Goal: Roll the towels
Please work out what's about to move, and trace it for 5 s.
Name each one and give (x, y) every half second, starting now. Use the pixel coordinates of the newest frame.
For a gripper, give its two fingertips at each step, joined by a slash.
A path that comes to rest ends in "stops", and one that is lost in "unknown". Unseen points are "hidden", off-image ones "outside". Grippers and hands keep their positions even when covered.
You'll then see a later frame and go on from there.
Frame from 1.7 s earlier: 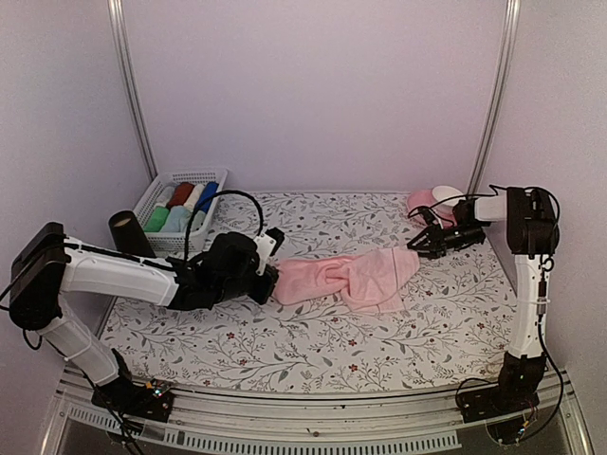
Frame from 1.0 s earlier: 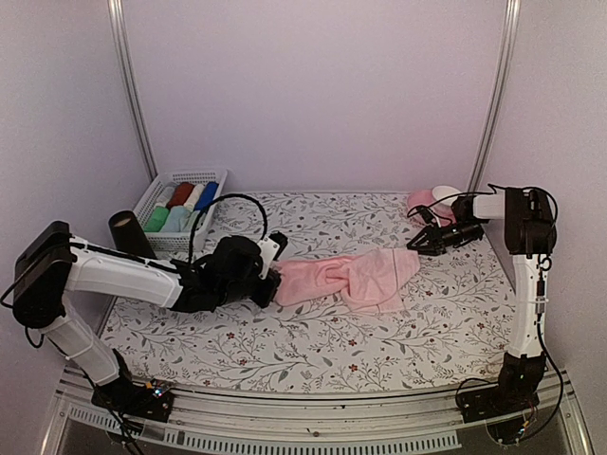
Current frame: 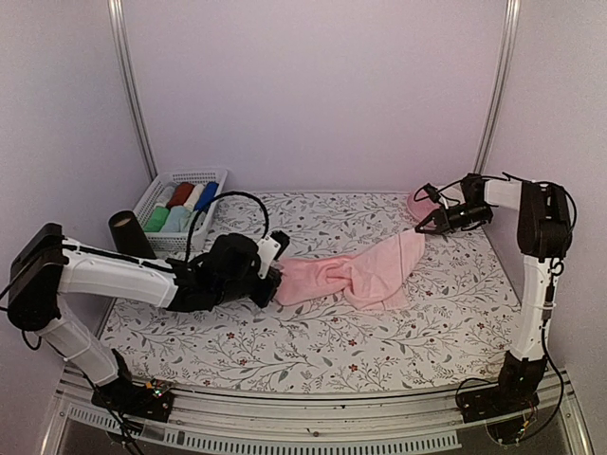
pink towel: (356, 273) (369, 251) (361, 259) (352, 266) (346, 271) (349, 263) (349, 274) (352, 280) (355, 283) stops
robot's left gripper: (279, 275)/(280, 275) (267, 241)/(267, 241) (207, 187)/(207, 187) (225, 216)/(226, 216) (254, 218)/(255, 218) (244, 215)/(244, 215) (234, 230)/(234, 230) (248, 265)/(248, 266) (241, 271)/(241, 271) (244, 282)/(245, 282) (250, 294)/(251, 295)
robot's right gripper: (417, 230)/(417, 230) (437, 190)/(437, 189) (485, 159)/(486, 158) (463, 191)/(463, 190) (442, 219)/(443, 219) (441, 221)/(441, 221) (447, 244)/(448, 243) (454, 265)/(454, 264) (462, 270)/(462, 269) (463, 284)/(464, 283) (464, 290)/(465, 289)

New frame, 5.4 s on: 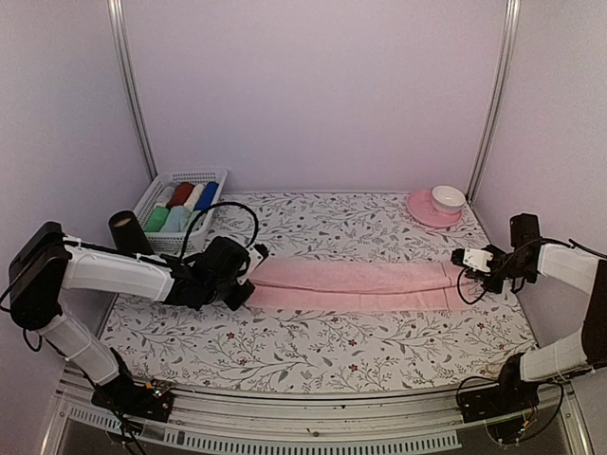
robot's left gripper: (244, 281)/(244, 282) (245, 285)/(246, 285) (248, 296)/(248, 296) (246, 299)/(253, 308) (237, 271)/(258, 293) (277, 266)/(278, 266) (336, 293)/(337, 293) (355, 305)/(355, 305) (359, 313)/(359, 313) (356, 312)/(356, 313) (355, 305)/(356, 309)
robot's right gripper: (467, 274)/(467, 273) (468, 272)/(469, 271) (470, 278)/(470, 277) (469, 303)/(469, 292) (472, 301)/(474, 275) (443, 257)/(445, 242) (399, 257)/(400, 255) (396, 267)/(397, 265) (397, 271)/(398, 268) stops

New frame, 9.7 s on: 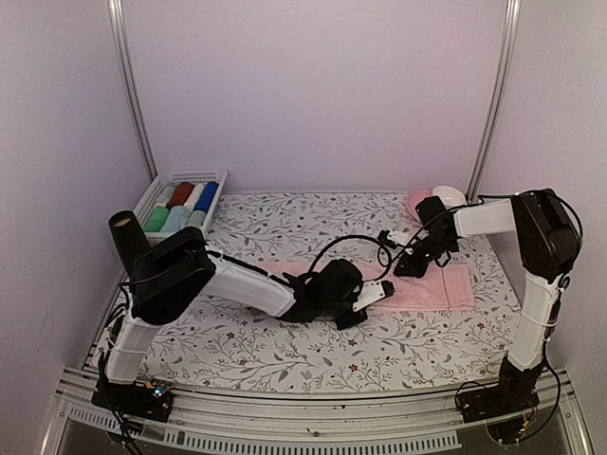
robot's left gripper: (366, 306)/(366, 306) (364, 310)/(364, 310) (361, 297)/(367, 312) (290, 241)/(300, 249) (256, 256)/(259, 258) (253, 267)/(256, 269) (253, 267)/(256, 269) (249, 263)/(258, 268) (230, 233)/(263, 247) (232, 255)/(266, 274) (229, 257)/(263, 276)
robot's right gripper: (395, 274)/(397, 271) (395, 274)/(397, 271) (395, 277)/(400, 266) (437, 258)/(445, 248) (447, 271)/(455, 265) (451, 269)/(459, 263) (460, 268)/(468, 263) (457, 262)/(480, 245) (463, 242)/(489, 226) (463, 288)/(479, 280) (463, 294)/(471, 290)

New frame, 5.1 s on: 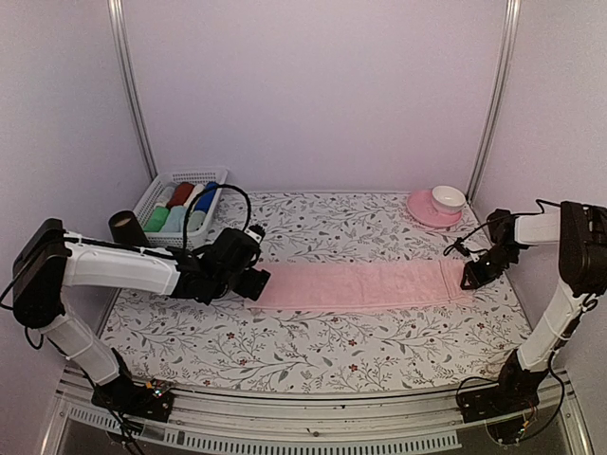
pink towel: (358, 285) (368, 280) (380, 277) (381, 275) (360, 277) (353, 279) stops
robot's left gripper: (229, 258)/(263, 277) (225, 260)/(258, 279) (220, 260)/(254, 277) (220, 260)/(254, 277) (218, 259)/(252, 275) (217, 261)/(252, 277) (219, 265)/(252, 281) (247, 253)/(280, 270) (283, 265)/(309, 271) (295, 273)/(315, 272) (299, 283)/(318, 280)
robot's right gripper: (463, 287)/(469, 285) (463, 269)/(465, 268) (489, 262)/(490, 262) (430, 243)/(430, 243) (363, 250)/(364, 249) (346, 260)/(347, 259) (335, 271)/(336, 267) (360, 267)/(361, 264) (380, 260)/(382, 257) stops

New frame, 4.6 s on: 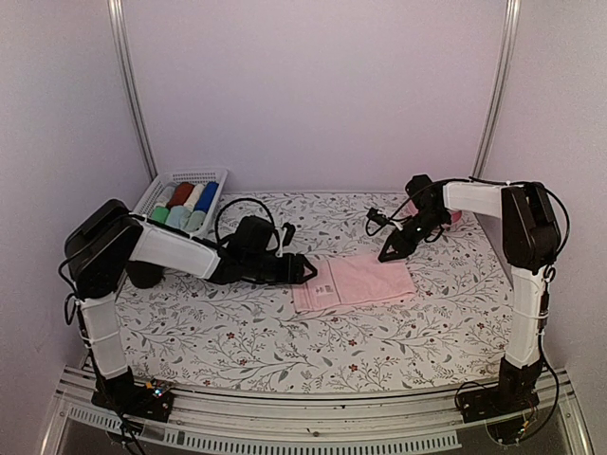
robot's left gripper: (297, 275)/(316, 273) (299, 283)/(318, 280) (300, 283)/(319, 279) (301, 281)/(320, 276) (302, 286)/(319, 282) (303, 286)/(319, 282) (305, 286)/(318, 282) (307, 286)/(314, 284) (310, 284)/(310, 284) (310, 276)/(310, 276) (306, 278)/(306, 278)
robot's right gripper: (380, 260)/(382, 256) (380, 260)/(383, 257) (380, 260)/(383, 257) (380, 260)/(383, 257) (381, 260)/(383, 257) (381, 262)/(383, 259) (379, 267)/(381, 263) (379, 267)/(382, 263) (380, 267)/(382, 263) (379, 267)/(382, 263) (373, 272)/(376, 265)

